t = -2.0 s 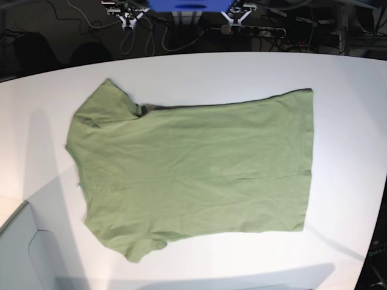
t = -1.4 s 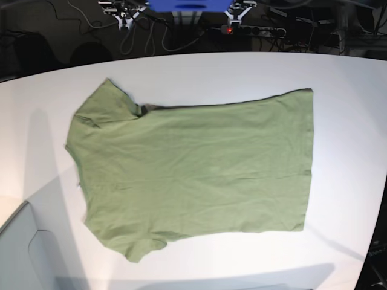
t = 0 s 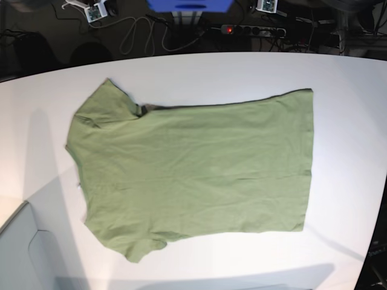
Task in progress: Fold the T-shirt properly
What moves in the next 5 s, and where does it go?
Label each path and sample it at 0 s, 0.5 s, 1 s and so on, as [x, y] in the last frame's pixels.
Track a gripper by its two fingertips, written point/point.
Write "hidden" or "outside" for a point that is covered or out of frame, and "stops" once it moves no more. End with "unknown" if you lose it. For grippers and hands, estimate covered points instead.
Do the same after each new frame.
green T-shirt: [188, 169] [188, 169] [188, 169] [188, 169] [188, 168] [189, 168] [189, 168] [189, 168] [190, 168] [189, 163] [187, 155]
robot's left gripper: [259, 10]/[259, 10] [299, 44]/[276, 44] [331, 75]/[310, 80] [328, 82]/[308, 89] [327, 85]/[309, 92] [319, 88]/[318, 89] [319, 89]/[318, 89] [318, 88]/[317, 89] [318, 88]/[317, 89] [319, 85]/[318, 85] [320, 79]/[319, 79]
robot's right gripper: [107, 18]/[107, 18] [103, 46]/[94, 48] [114, 61]/[93, 67] [114, 63]/[93, 69] [113, 63]/[92, 69] [114, 63]/[93, 69] [111, 89]/[89, 95] [113, 88]/[93, 92] [114, 87]/[108, 89] [99, 81]/[98, 82] [86, 77]/[85, 78]

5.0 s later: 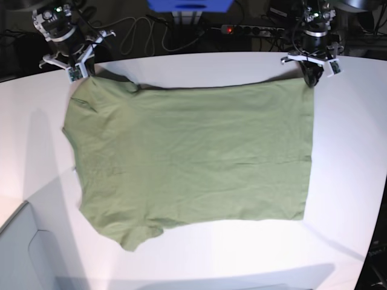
green T-shirt: [187, 155] [186, 149] [188, 154] [190, 158] [192, 163] stops
robot's left gripper: [320, 79]/[319, 79] [320, 74]/[319, 74] [332, 88]/[331, 89] [334, 106]/[333, 106] [331, 119]/[330, 120] [327, 122]/[326, 122] [327, 120]/[326, 121] [329, 119]/[324, 122] [333, 118]/[324, 122] [336, 114]/[320, 122] [332, 108]/[317, 116]
robot's right gripper: [86, 77]/[85, 78] [86, 73]/[85, 73] [83, 97]/[82, 98] [85, 129]/[84, 129] [91, 145]/[90, 146] [90, 155]/[90, 155] [96, 164]/[96, 165] [98, 159]/[97, 159] [97, 154]/[96, 154] [97, 155]/[96, 155] [101, 154]/[80, 158]

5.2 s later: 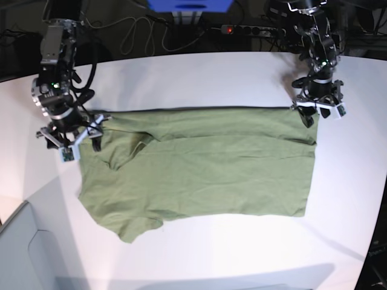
green T-shirt: [192, 164] [192, 164] [192, 164] [191, 162] [189, 156] [187, 152] [186, 130] [183, 122] stops
robot's left gripper: [332, 109]/[317, 117] [323, 112]/[322, 113] [324, 112]/[323, 112] [324, 109]/[323, 110] [326, 105]/[325, 106] [326, 101]/[325, 101] [320, 73]/[319, 73] [320, 70]/[319, 70] [317, 66]/[316, 67] [323, 64]/[311, 69] [349, 75]/[332, 82]
robot's right gripper: [92, 154]/[70, 157] [65, 138]/[44, 138] [74, 126]/[54, 127] [68, 121]/[67, 122] [61, 130]/[60, 130] [58, 122]/[57, 123] [61, 100]/[59, 100] [54, 87]/[53, 87] [54, 86]/[53, 86] [64, 84]/[44, 88] [60, 114]/[39, 117]

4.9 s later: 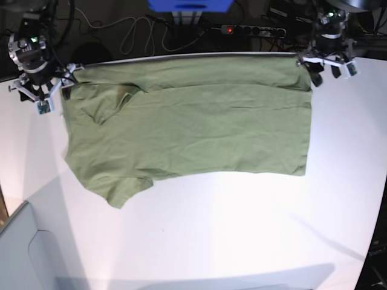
green T-shirt: [183, 120] [183, 120] [183, 120] [183, 120] [183, 120] [183, 120] [183, 120] [183, 120] [183, 120] [183, 116] [184, 111]
robot's left gripper: [343, 71]/[326, 79] [352, 116]/[335, 125] [326, 167]/[310, 175] [322, 173]/[306, 180] [315, 172]/[313, 173] [314, 171]/[314, 171] [314, 170]/[313, 170] [314, 169]/[313, 169] [315, 164]/[314, 164] [319, 163]/[318, 164] [319, 143]/[318, 144]
robot's right gripper: [61, 102]/[40, 105] [90, 177]/[70, 182] [104, 207]/[86, 209] [100, 207]/[82, 209] [105, 207]/[88, 208] [106, 212]/[89, 213] [117, 202]/[100, 203] [113, 202]/[113, 202] [105, 209]/[104, 209] [92, 197]/[91, 197] [89, 172]/[88, 172]

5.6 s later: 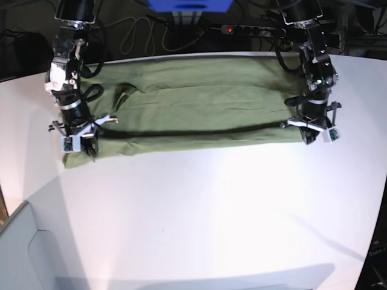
robot's left gripper: [319, 140]/[318, 141] [317, 131]/[316, 132] [318, 131]/[317, 132] [321, 131]/[321, 131] [326, 123]/[315, 127] [320, 122]/[310, 126] [321, 118]/[312, 121] stops
robot's right gripper: [88, 158]/[87, 158] [82, 148]/[81, 148] [91, 144]/[73, 143] [89, 154]/[69, 154] [89, 154]/[69, 154] [89, 151]/[69, 151] [78, 125]/[59, 126] [86, 139]/[68, 143] [83, 143]/[73, 144] [83, 138]/[82, 139] [74, 118]/[73, 118]

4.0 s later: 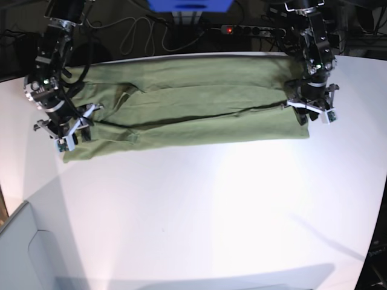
robot's left gripper: [321, 118]/[312, 121] [321, 118]/[312, 121] [321, 118]/[312, 122] [321, 118]/[312, 122] [321, 118]/[312, 121] [324, 122]/[314, 126] [330, 120]/[312, 126] [327, 95]/[311, 103] [323, 91]/[308, 100] stops
robot's right gripper: [83, 143]/[73, 144] [83, 138]/[82, 139] [74, 118]/[73, 118] [84, 154]/[83, 154] [107, 129]/[106, 130] [90, 135]/[89, 135] [96, 120]/[95, 120] stops

